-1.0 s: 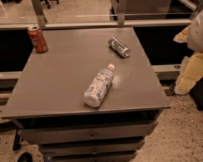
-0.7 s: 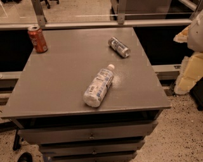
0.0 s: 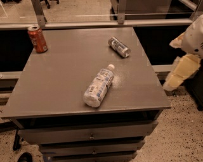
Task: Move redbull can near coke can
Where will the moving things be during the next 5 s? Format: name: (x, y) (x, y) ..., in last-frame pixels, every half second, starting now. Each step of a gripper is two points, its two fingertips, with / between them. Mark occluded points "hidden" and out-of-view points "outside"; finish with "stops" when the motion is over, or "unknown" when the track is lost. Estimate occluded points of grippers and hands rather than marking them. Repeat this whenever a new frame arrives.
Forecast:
silver redbull can: (119, 47) (119, 47) (119, 47) (119, 47) (119, 47) (119, 47) (119, 47) (118, 45) (115, 42) (113, 36) (112, 37)
robot gripper with yellow fingers: (165, 88)/(170, 44) (146, 75)/(158, 43) (127, 62)/(146, 41) (120, 60)/(138, 42) (113, 58)/(131, 43) (110, 56)/(126, 44) (116, 56)/(126, 47) (118, 53)/(125, 45) (116, 50)/(122, 41) (114, 45)/(120, 36) (114, 46)/(120, 37)

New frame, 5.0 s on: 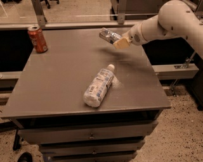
silver redbull can: (112, 37) (99, 38) (84, 39) (72, 43) (63, 46) (57, 48) (51, 50) (49, 51) (48, 51) (47, 53) (47, 53)
robot gripper with yellow fingers: (114, 46)/(120, 37) (102, 46)/(107, 37) (88, 47)/(92, 36) (76, 49)/(80, 39) (69, 52)/(71, 41) (63, 54)/(65, 43) (59, 56)/(59, 44) (56, 56)/(57, 45) (55, 56)/(55, 45) (55, 59)/(55, 42) (57, 65)/(56, 35)

